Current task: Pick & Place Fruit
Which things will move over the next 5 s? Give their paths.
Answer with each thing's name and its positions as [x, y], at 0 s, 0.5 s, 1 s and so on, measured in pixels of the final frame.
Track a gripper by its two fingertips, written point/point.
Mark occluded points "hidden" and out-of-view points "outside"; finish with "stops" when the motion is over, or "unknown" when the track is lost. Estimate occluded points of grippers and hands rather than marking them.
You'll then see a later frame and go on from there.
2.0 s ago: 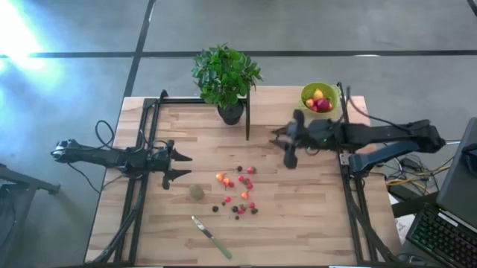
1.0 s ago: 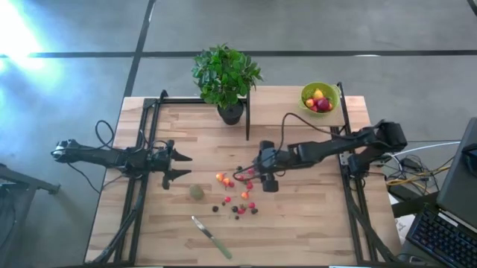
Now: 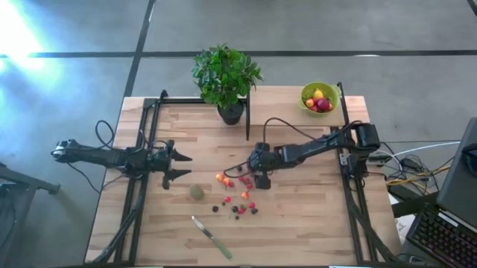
robot's right gripper: [251, 175]/[251, 161] [250, 175]/[250, 164] [250, 173]/[250, 168] [252, 172]/[251, 167] [262, 158]/[262, 152] [285, 117]/[288, 111] [303, 96]/[308, 92] [306, 94]/[311, 90] [306, 98]/[312, 93] [303, 96]/[312, 89] [275, 123]/[280, 114]

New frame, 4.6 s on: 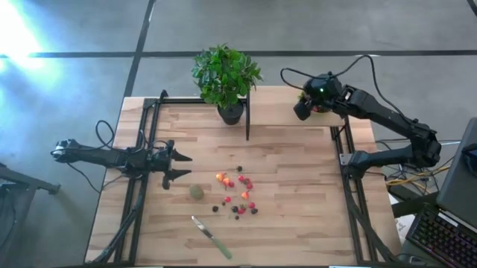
red berry: [250, 186] [250, 186] [250, 186] [250, 186] hidden hidden hidden hidden hidden [287, 118] hidden
robot's right gripper: [299, 98]/[307, 90] [270, 132]/[274, 122] [256, 169]/[257, 160] [252, 187]/[251, 178] [249, 191]/[249, 181] [249, 191]/[249, 182] [248, 192]/[248, 184] [248, 191]/[248, 186] [251, 189]/[251, 183] [273, 142]/[275, 137] [298, 102]/[302, 98]

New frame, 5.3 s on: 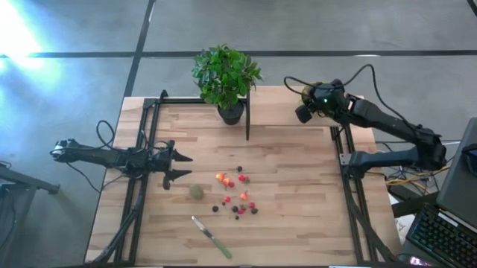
robot's right gripper: [305, 96]/[309, 93] [310, 101]/[314, 98] [311, 102]/[315, 98] [313, 99]/[319, 95] [311, 100]/[320, 92] [307, 97]/[319, 88] [304, 89]/[314, 81] [282, 117]/[284, 106] [271, 149]/[270, 138] [264, 193]/[260, 184] [257, 217]/[254, 210]

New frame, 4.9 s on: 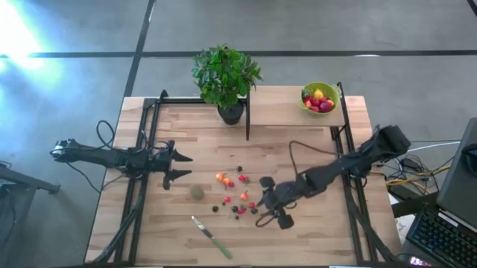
blackberry: [254, 211] hidden hidden hidden hidden hidden [287, 135] [292, 124] [299, 112] [306, 99] hidden
robot's right gripper: [260, 215]/[257, 207] [252, 216]/[250, 208] [255, 218]/[252, 209] [254, 217]/[252, 209] [253, 215]/[252, 211] [258, 206]/[258, 202] [278, 149]/[279, 145] [306, 99]/[309, 96] [310, 96]/[314, 94] [310, 98]/[315, 94] [296, 105]/[302, 98]

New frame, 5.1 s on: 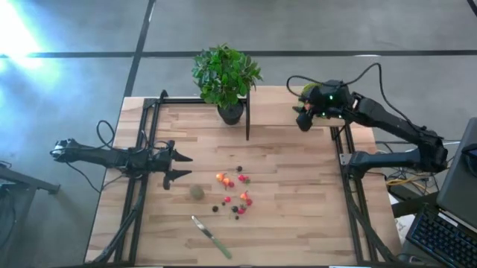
robot's right gripper: [293, 108]/[297, 101] [274, 149]/[274, 141] [263, 183]/[262, 178] [255, 193]/[254, 190] [252, 203]/[249, 196] [251, 207]/[248, 198] [250, 210]/[247, 199] [250, 210]/[247, 200] [249, 207]/[248, 203] [249, 207]/[248, 203] [259, 187]/[258, 183]

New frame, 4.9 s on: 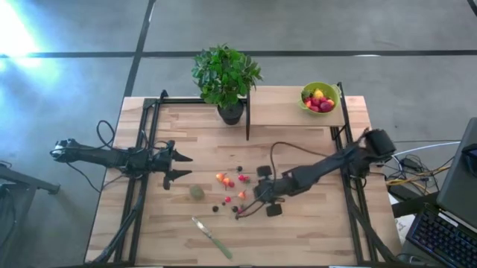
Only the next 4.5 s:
red raspberry: hidden [281, 140] [301, 111] [313, 94] [312, 94] [312, 95] hidden [312, 95] stops
robot's right gripper: [255, 196]/[254, 191] [278, 143]/[279, 138] [305, 99]/[308, 96] [311, 97]/[314, 94] [309, 99]/[315, 94] [304, 99]/[310, 93] [291, 110]/[294, 104] [274, 154]/[274, 151] [263, 182]/[262, 178] [254, 190]/[253, 183]

